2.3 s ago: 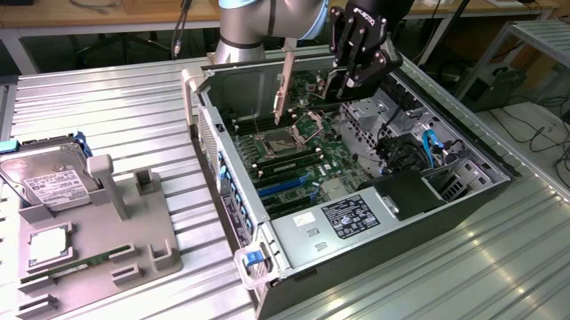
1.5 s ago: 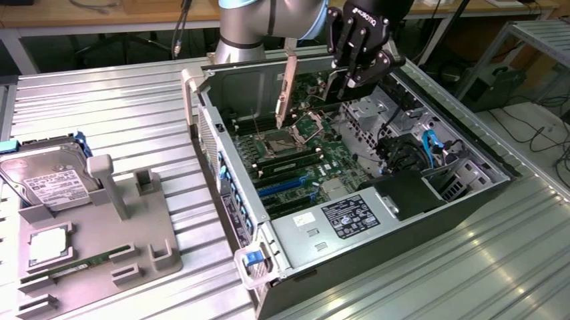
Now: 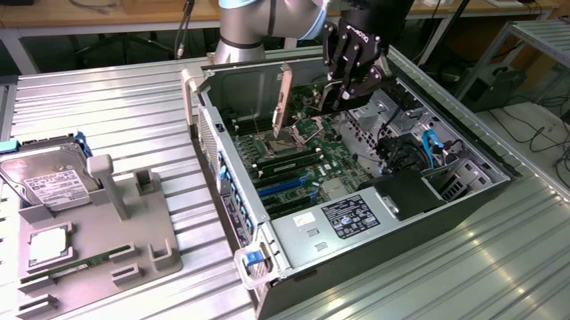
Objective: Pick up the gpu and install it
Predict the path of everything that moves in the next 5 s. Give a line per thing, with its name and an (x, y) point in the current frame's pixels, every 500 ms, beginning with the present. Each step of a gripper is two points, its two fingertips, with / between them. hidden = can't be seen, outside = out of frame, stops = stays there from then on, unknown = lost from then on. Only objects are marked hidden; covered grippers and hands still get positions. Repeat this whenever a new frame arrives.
graphics card with metal bracket: (322, 101) (322, 103) (321, 105) (320, 108) (319, 109) (317, 111) (314, 114) (311, 116) (310, 117) stops
gripper: (332, 98)/(338, 106) (332, 102)/(339, 110) (331, 104)/(338, 112) (331, 106)/(337, 114) (329, 107)/(336, 115) (328, 109)/(334, 116) (325, 110)/(331, 118) (321, 112)/(327, 120) (320, 114)/(326, 122) (319, 114)/(324, 122) (318, 118)/(324, 126)

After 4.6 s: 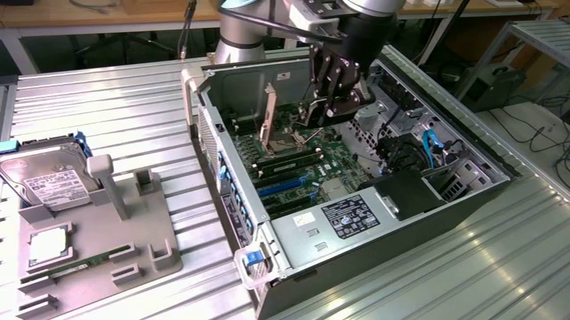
graphics card with metal bracket: (308, 117) (307, 121) (306, 123) (305, 125) (304, 129) (303, 131) (302, 134) (301, 137) (299, 139) (298, 142) (296, 144)
gripper: (318, 114)/(324, 122) (318, 119)/(324, 127) (317, 120)/(322, 128) (316, 122)/(321, 130) (316, 126)/(322, 134) (315, 128)/(321, 136) (315, 132)/(320, 141) (314, 134)/(319, 143) (313, 136)/(318, 144) (310, 138)/(315, 146) (310, 142)/(314, 150)

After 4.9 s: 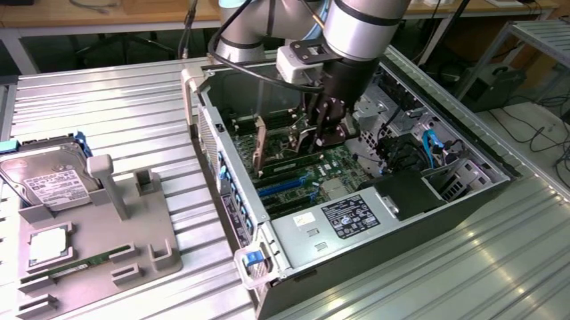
graphics card with metal bracket: (297, 144) (295, 146) (295, 148) (295, 150) (295, 153) (295, 155) (296, 156) (295, 156) (293, 157) stops
gripper: (310, 141)/(315, 149) (309, 143)/(314, 151) (308, 144)/(312, 153) (307, 146)/(312, 154) (308, 150)/(313, 158) (309, 152)/(313, 160) (308, 152)/(313, 160) (308, 153)/(313, 161) (305, 153)/(310, 161) stops

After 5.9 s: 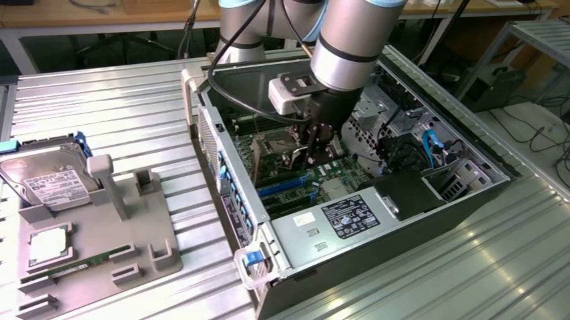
graphics card with metal bracket: (289, 162) (288, 163) (287, 164) (285, 166) (284, 167) (283, 168) stops
gripper: (302, 158)/(307, 166) (301, 158)/(306, 166) (300, 160)/(304, 168) (299, 161)/(303, 169) (298, 162)/(302, 170) (296, 163)/(301, 171) (295, 164)/(300, 171) stops

